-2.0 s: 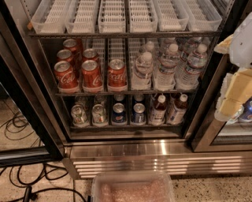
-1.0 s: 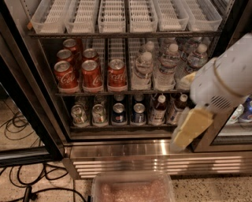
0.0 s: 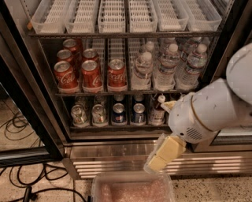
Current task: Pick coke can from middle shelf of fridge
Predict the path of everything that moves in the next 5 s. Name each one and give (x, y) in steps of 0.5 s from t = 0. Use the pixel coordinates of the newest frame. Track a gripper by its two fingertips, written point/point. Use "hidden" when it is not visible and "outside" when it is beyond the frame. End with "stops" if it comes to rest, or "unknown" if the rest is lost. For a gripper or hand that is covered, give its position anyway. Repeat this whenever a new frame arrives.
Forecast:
robot gripper with yellow fingers: (148, 170)/(161, 105) (134, 176)/(161, 117) (120, 168)/(159, 119) (114, 154)/(154, 110) (108, 139)/(148, 101) (102, 127)/(141, 94) (96, 120)/(130, 90) (96, 117)/(127, 91) (96, 112)/(123, 92) (99, 106)/(121, 90) (99, 101)/(123, 87)

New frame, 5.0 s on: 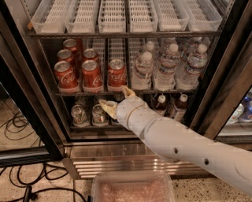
robot gripper with yellow fingers: (99, 101)/(123, 87) (102, 96)/(128, 80) (104, 90)/(130, 75) (104, 86)/(130, 72) (104, 83)/(130, 71) (103, 82)/(129, 70) (102, 80)/(128, 69) (104, 78)/(126, 68) (104, 77)/(125, 68) stops

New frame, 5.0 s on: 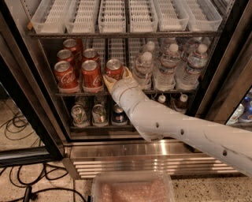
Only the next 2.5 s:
red Coca-Cola can: (115, 73) (114, 65) (110, 58) (105, 65) (126, 68) (141, 69)
clear plastic water bottle: (143, 71) (143, 71) (143, 71) (143, 71) hidden (164, 78)
robot gripper with yellow fingers: (104, 76)/(125, 67) (103, 66)/(126, 59) (98, 59)/(122, 51) (92, 65)/(116, 55) (114, 69)/(136, 56) (129, 70)/(152, 56)

